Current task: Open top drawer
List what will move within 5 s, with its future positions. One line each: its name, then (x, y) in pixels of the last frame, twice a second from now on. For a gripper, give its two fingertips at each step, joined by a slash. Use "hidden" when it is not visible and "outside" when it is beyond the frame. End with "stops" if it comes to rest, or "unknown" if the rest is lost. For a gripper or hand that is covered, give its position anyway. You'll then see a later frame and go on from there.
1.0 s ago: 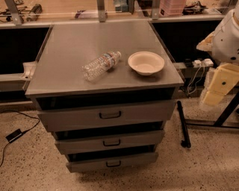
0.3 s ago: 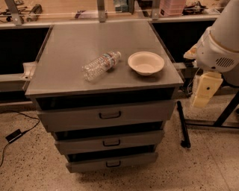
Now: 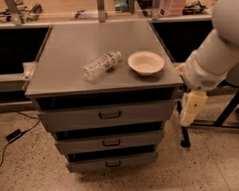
gray top drawer with black handle: (107, 109) (107, 109) (107, 109) (107, 109) (107, 109) (107, 109) (107, 109) (107, 109) (107, 112) (108, 122) (109, 128)
robot gripper with yellow fingers: (175, 69)/(184, 125) (169, 85)/(180, 138) (162, 92)/(174, 142) (154, 94)/(166, 143) (148, 97)/(159, 143) (147, 97)/(158, 139) (146, 98)/(155, 134) (145, 99)/(153, 130) (146, 104)/(151, 128) (150, 120)/(155, 139) (150, 124)/(159, 149)

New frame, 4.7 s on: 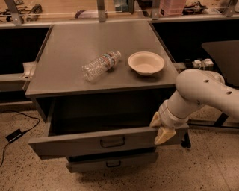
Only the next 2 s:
gray top drawer with black handle: (108, 125) (109, 129) (109, 134) (109, 137) (109, 137)
robot gripper with yellow fingers: (151, 126)/(156, 143) (149, 123)/(160, 152) (148, 121)/(163, 160) (147, 121)/(167, 169) (149, 126)/(171, 180)

